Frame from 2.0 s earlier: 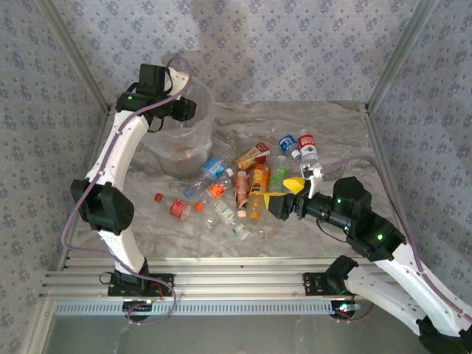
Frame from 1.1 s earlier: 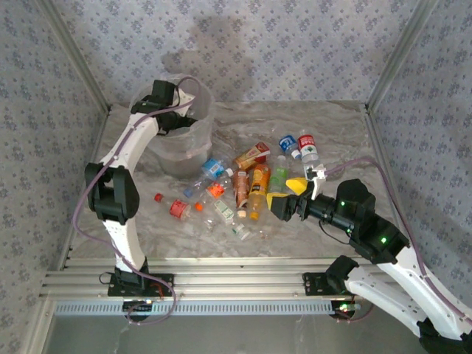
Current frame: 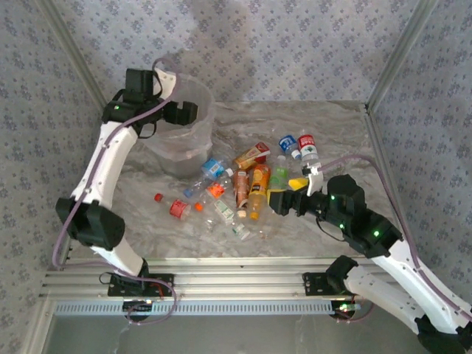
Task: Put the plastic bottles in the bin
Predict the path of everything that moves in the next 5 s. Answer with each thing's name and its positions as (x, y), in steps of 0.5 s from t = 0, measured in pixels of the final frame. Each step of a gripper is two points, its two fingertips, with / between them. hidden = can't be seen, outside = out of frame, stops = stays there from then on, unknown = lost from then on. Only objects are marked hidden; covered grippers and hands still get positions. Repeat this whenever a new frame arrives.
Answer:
robot's left gripper: (168, 104)/(193, 110) (192, 120)/(211, 126) (230, 154)/(244, 166) (229, 152)/(245, 165) (229, 153)/(244, 166) (230, 156)/(246, 169) (232, 158)/(247, 171) stops
robot's right gripper: (268, 191)/(289, 183) (285, 177)/(306, 176) (305, 175)/(322, 178) (302, 166)/(315, 167) (289, 149)/(300, 147) (287, 154)/(297, 152) (289, 157)/(299, 154) (287, 158)/(298, 154) (284, 155)/(296, 150) stops

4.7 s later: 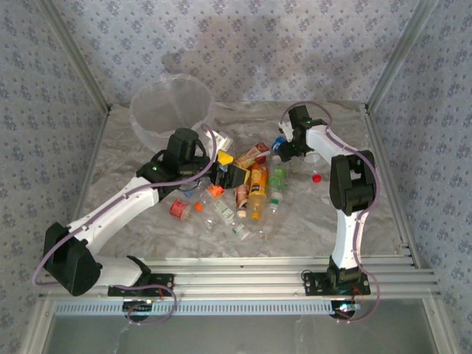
clear bottle with dark blue label: (278, 142) (275, 143) (273, 145) (274, 145) (279, 136) (278, 135) (270, 146) (261, 159) (257, 155) (249, 142) (221, 109)
robot's left gripper: (233, 160)/(249, 173) (233, 161)/(249, 173) (234, 162)/(249, 174) (234, 162)/(249, 174) (234, 161)/(249, 173) (233, 151)/(251, 155) (247, 153)/(263, 155) (254, 156)/(269, 158) (257, 155)/(266, 155) (247, 135)/(257, 138) (213, 101)/(226, 108)
robot's right gripper: (285, 156)/(300, 149) (282, 157)/(295, 151) (280, 160)/(289, 156) (281, 160)/(288, 157) (286, 152)/(292, 150) (279, 153)/(286, 151) (269, 169)/(276, 167) (259, 182)/(265, 180) (254, 184)/(263, 181) (257, 182)/(273, 173) (273, 180)/(289, 164)

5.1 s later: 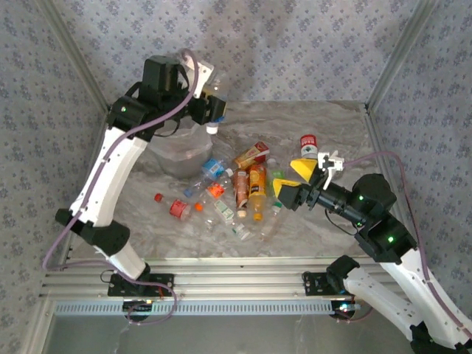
clear bottle with dark blue label: (215, 102) (200, 106) (185, 111) hidden hidden hidden hidden hidden hidden hidden hidden
robot's left gripper: (209, 96)/(223, 103) (185, 92)/(199, 99) (175, 107)/(188, 112) (181, 130)/(194, 134) (184, 131)/(199, 135) (182, 131)/(200, 136) (177, 120)/(197, 124) (161, 121)/(184, 122) (187, 142)/(206, 150) (212, 164)/(226, 176) (212, 165)/(226, 178)
robot's right gripper: (274, 180)/(290, 164) (274, 180)/(291, 165) (271, 181)/(289, 167) (271, 182)/(289, 169) (272, 183)/(289, 170) (274, 185)/(292, 172) (277, 183)/(296, 172) (277, 180)/(299, 176) (279, 186)/(302, 185) (278, 188)/(300, 188) (272, 188)/(293, 188)

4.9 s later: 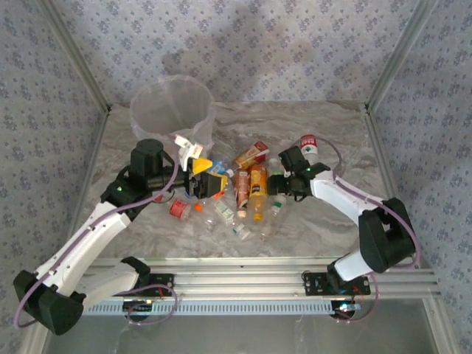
bottle with light green label: (277, 178) (276, 178) (275, 176) (276, 164) (272, 159) (267, 160) (264, 161) (253, 146) (240, 127) (227, 108) (193, 92)
robot's left gripper: (212, 165)/(226, 178) (213, 167)/(227, 180) (213, 170)/(228, 182) (215, 169)/(231, 179) (230, 168)/(248, 166) (245, 166)/(263, 160) (255, 168)/(269, 164) (258, 166)/(267, 163) (257, 154)/(265, 152) (226, 113)/(236, 118) (178, 93)/(191, 99)
robot's right gripper: (273, 188)/(294, 189) (270, 189)/(289, 188) (271, 188)/(286, 188) (273, 178)/(287, 178) (268, 174)/(281, 173) (265, 176)/(276, 174) (263, 177)/(273, 175) (261, 178)/(273, 175) (258, 181)/(277, 173) (264, 181)/(282, 172) (268, 182)/(286, 170)

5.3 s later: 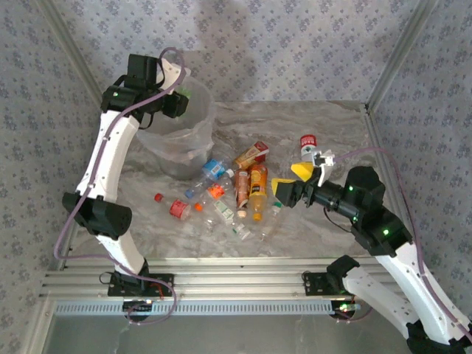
bottle with light green label: (181, 94) (176, 107) (173, 126) (172, 132) (171, 135) stops
robot's left gripper: (171, 97)/(183, 102) (168, 110)/(179, 115) (168, 127)/(180, 131) (165, 129)/(183, 135) (156, 119)/(183, 124) (173, 129)/(195, 132) (221, 160)/(235, 172) (225, 165)/(238, 178) (222, 167)/(238, 178) (220, 165)/(238, 174) (227, 167)/(242, 177)
robot's right gripper: (273, 180)/(291, 168) (276, 179)/(295, 166) (277, 178)/(296, 165) (276, 178)/(295, 165) (275, 178)/(295, 167) (283, 176)/(305, 177) (279, 198)/(301, 205) (270, 214)/(292, 220) (261, 222)/(283, 228) (262, 226)/(283, 231) (268, 230)/(289, 232)

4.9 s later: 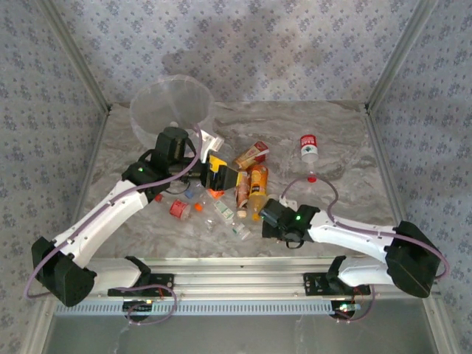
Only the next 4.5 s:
clear bottle with green neck band: (272, 219) (272, 219) (271, 220) (267, 198) (262, 177) (259, 175) (255, 166) (233, 132) (200, 96) (179, 93)
robot's left gripper: (226, 166)/(241, 176) (231, 173)/(244, 182) (232, 174)/(245, 183) (239, 173)/(254, 178) (248, 181)/(266, 179) (256, 180)/(267, 179) (256, 176)/(265, 175) (229, 135)/(239, 136) (193, 100)/(207, 104) (173, 97)/(186, 101)
robot's right gripper: (269, 230)/(290, 232) (268, 234)/(287, 232) (271, 234)/(286, 233) (265, 213)/(279, 212) (257, 196)/(270, 193) (255, 195)/(268, 191) (252, 194)/(271, 187) (264, 188)/(283, 180) (271, 180)/(292, 172) (271, 184)/(292, 172)

